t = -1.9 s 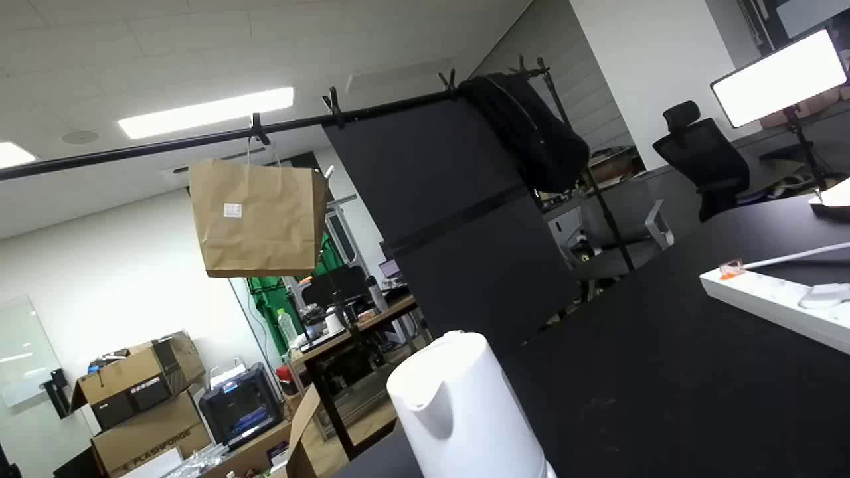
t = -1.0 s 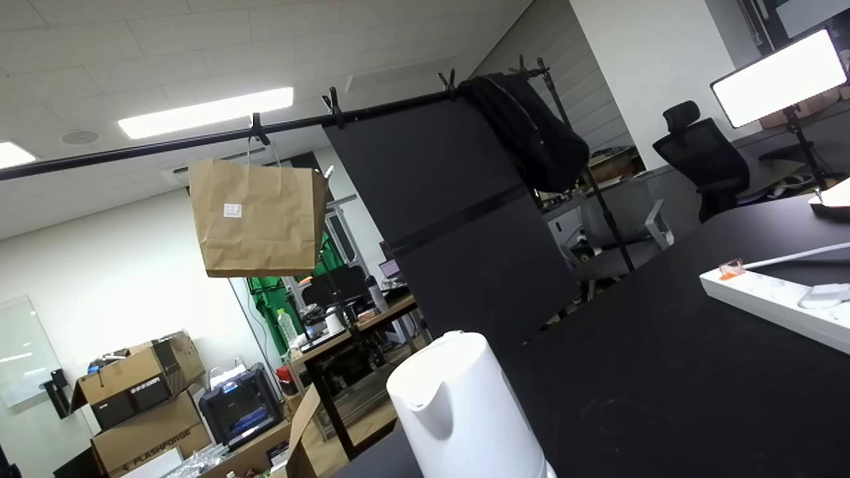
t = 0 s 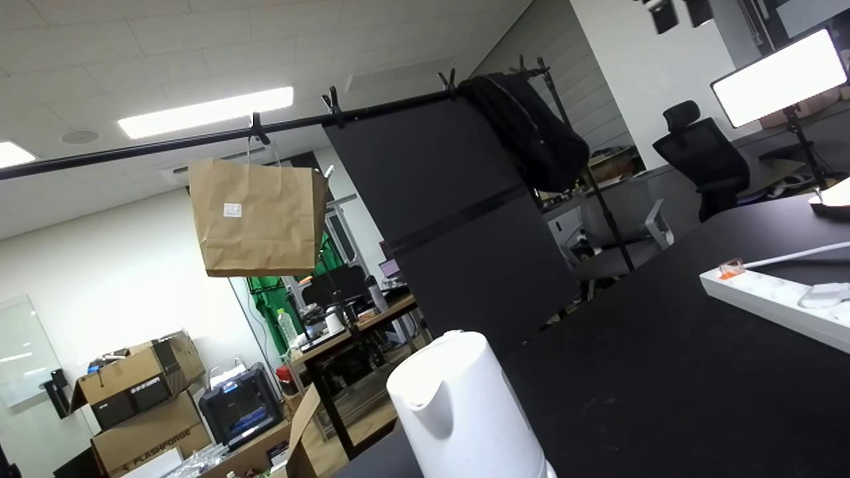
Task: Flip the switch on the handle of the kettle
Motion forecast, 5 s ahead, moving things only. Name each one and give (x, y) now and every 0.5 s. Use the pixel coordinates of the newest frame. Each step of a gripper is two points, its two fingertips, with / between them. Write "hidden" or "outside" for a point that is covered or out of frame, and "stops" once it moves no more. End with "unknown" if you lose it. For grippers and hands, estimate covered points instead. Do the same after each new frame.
gripper: (706, 21)/(675, 27) (626, 61)/(586, 62) (628, 60)/(588, 60) (615, 66)/(578, 69) (552, 110)/(519, 117) (492, 173)/(465, 177) (468, 224)/(460, 225) (481, 246)/(481, 246) stops

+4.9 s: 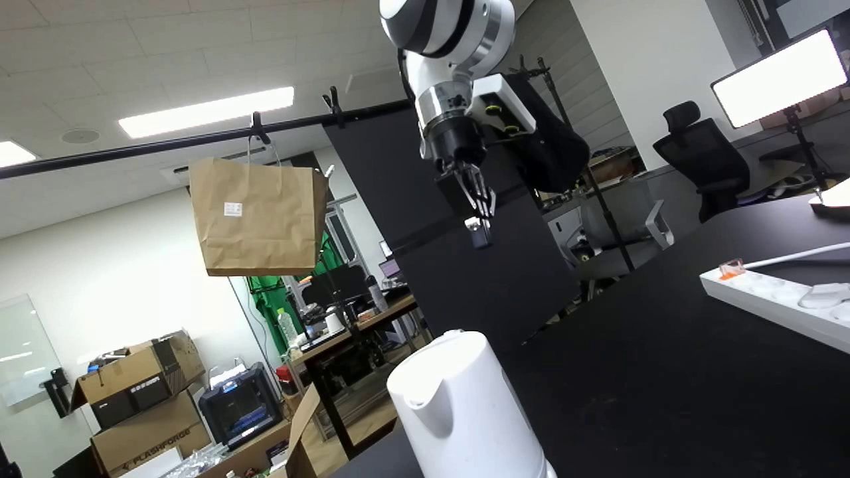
gripper: (484, 248)/(483, 248) (479, 259)/(479, 259) (475, 290)/(475, 290) (457, 311)/(457, 311) (442, 318)/(442, 318) (445, 325)/(444, 325) (450, 328)/(450, 328) (457, 330)/(456, 330) stops

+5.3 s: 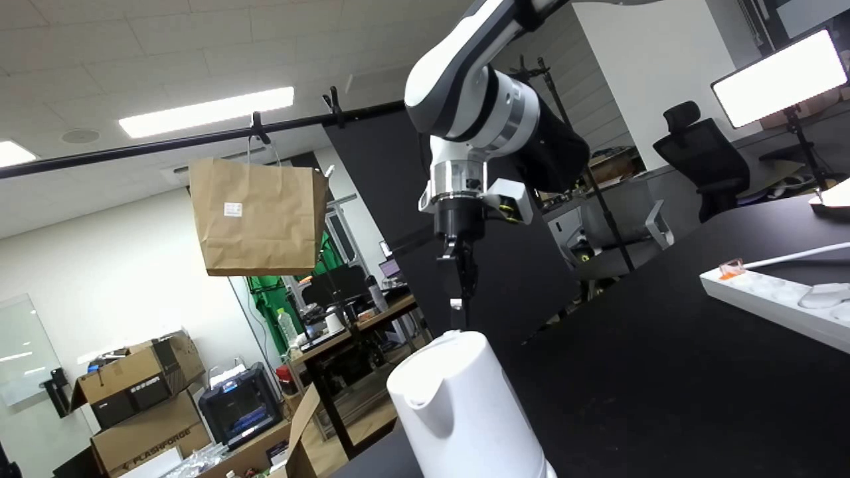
gripper: (460, 328)/(460, 328) (459, 316)/(459, 316) (459, 316)/(459, 316) (456, 327)/(456, 327) (437, 335)/(437, 335) (432, 336)/(432, 336) (431, 334)/(431, 334) (429, 332)/(428, 332) (427, 334)/(427, 334) stops

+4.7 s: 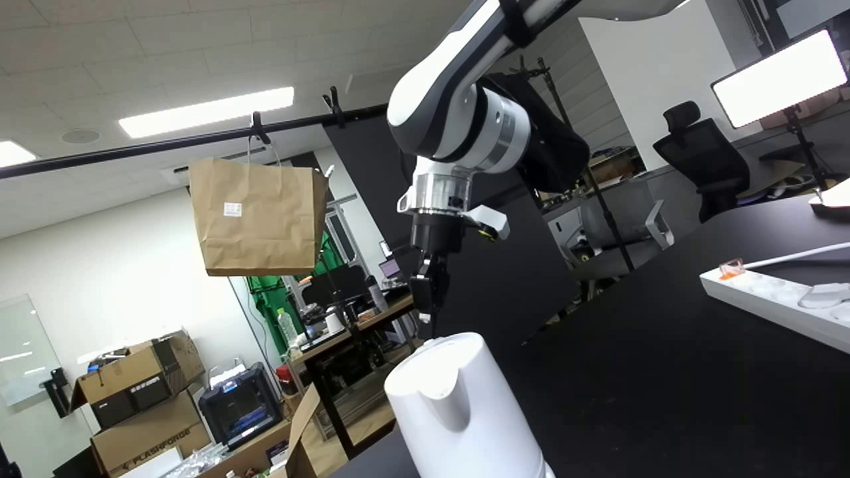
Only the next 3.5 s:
gripper: (426, 339)/(426, 339) (426, 339)/(426, 340) (429, 340)/(428, 340) (431, 339)/(431, 340) (422, 337)/(421, 337) (397, 315)/(396, 315) (415, 274)/(406, 279) (442, 245)/(427, 243)

